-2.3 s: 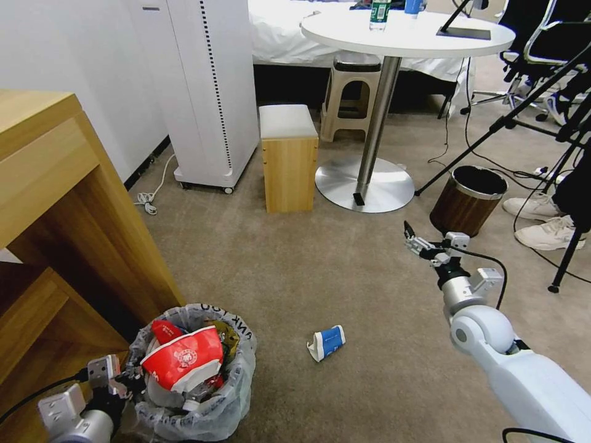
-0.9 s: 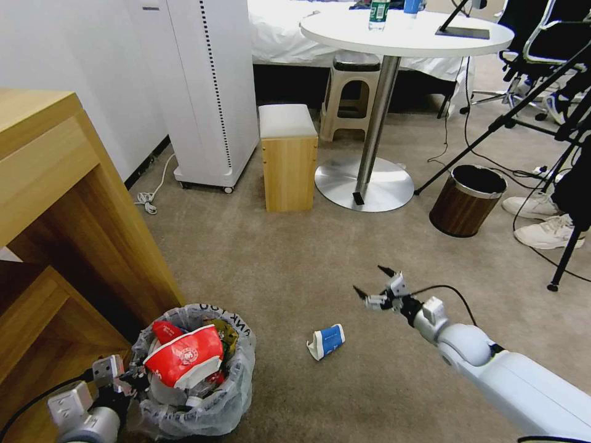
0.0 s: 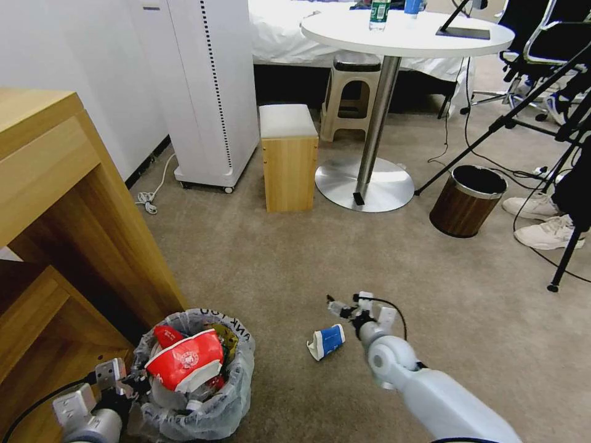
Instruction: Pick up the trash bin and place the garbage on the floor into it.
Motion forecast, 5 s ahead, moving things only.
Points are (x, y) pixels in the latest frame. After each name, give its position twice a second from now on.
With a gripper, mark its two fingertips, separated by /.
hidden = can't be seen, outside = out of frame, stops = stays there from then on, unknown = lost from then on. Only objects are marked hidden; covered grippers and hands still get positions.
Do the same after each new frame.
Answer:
crushed blue paper cup: (326, 342) (326, 342) (326, 342) (326, 341) (329, 336) (331, 331) (338, 322) (339, 268) (297, 252) (241, 289) (220, 320)
red paper bowl: (186, 362) (191, 360) (192, 357) (190, 359) (189, 361) (188, 362) (187, 363) (187, 363) (193, 360) (197, 358) (197, 364)
robot's right gripper: (355, 303)/(327, 297) (328, 331)/(299, 320) (337, 344)/(308, 331) (332, 345)/(305, 331) (333, 346)/(312, 334) (333, 343)/(326, 340) (335, 340)/(335, 340) (344, 269)/(343, 269) (303, 257)/(303, 257) (237, 307)/(237, 307) (230, 340)/(230, 340)

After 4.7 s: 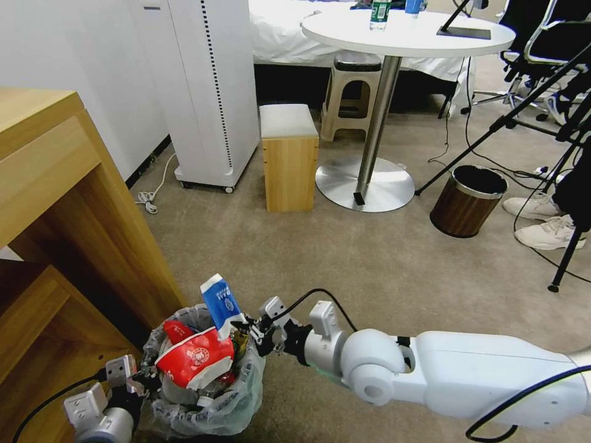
crushed blue paper cup: (223, 305) (219, 330) (206, 340) (194, 351) (205, 352) (211, 352) (213, 354) (212, 355) (210, 356) (207, 356) (201, 353)
trash bin with plastic liner: (203, 371) (200, 374) (200, 374) (200, 374) (199, 377) (199, 377) (199, 379) (198, 380) (196, 382) stops
red paper bowl: (197, 358) (198, 368) (194, 377) (190, 385) (193, 388) (191, 389) (194, 390) (192, 391) (189, 391) (187, 392) (183, 391)
robot's left gripper: (156, 359)/(157, 359) (154, 362)/(155, 362) (154, 365)/(154, 365) (156, 362)/(156, 362) (155, 367)/(155, 367) (153, 367)/(154, 367) (153, 370)/(154, 370) (148, 371)/(149, 371) (147, 372)/(148, 371) (148, 381)/(149, 380) (143, 387)/(144, 386)
robot's right gripper: (234, 325)/(234, 325) (232, 347)/(232, 347) (222, 346)/(222, 346) (210, 365)/(210, 366) (218, 367)/(218, 367) (228, 359)/(208, 373) (238, 322)/(199, 346) (296, 183)/(255, 189) (384, 145)/(344, 142) (396, 160)/(356, 156) (397, 170)/(358, 166)

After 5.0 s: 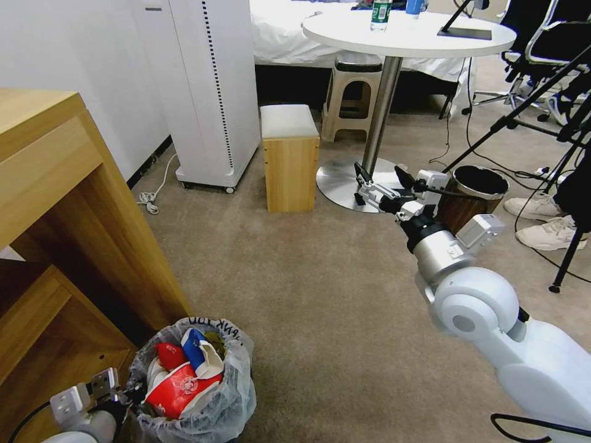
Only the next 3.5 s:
robot's left gripper: (143, 387)/(144, 386) (120, 389)/(144, 379) (90, 360)/(142, 346) (85, 338)/(141, 327) (88, 342)/(146, 332) (94, 348)/(151, 340) (106, 338)/(161, 333) (107, 333)/(160, 328)
robot's right gripper: (397, 170)/(358, 166) (398, 175)/(358, 171) (428, 175)/(386, 172) (490, 173)/(441, 167) (498, 208)/(453, 199) (469, 265)/(426, 261) (481, 249)/(434, 243) (479, 256)/(433, 248)

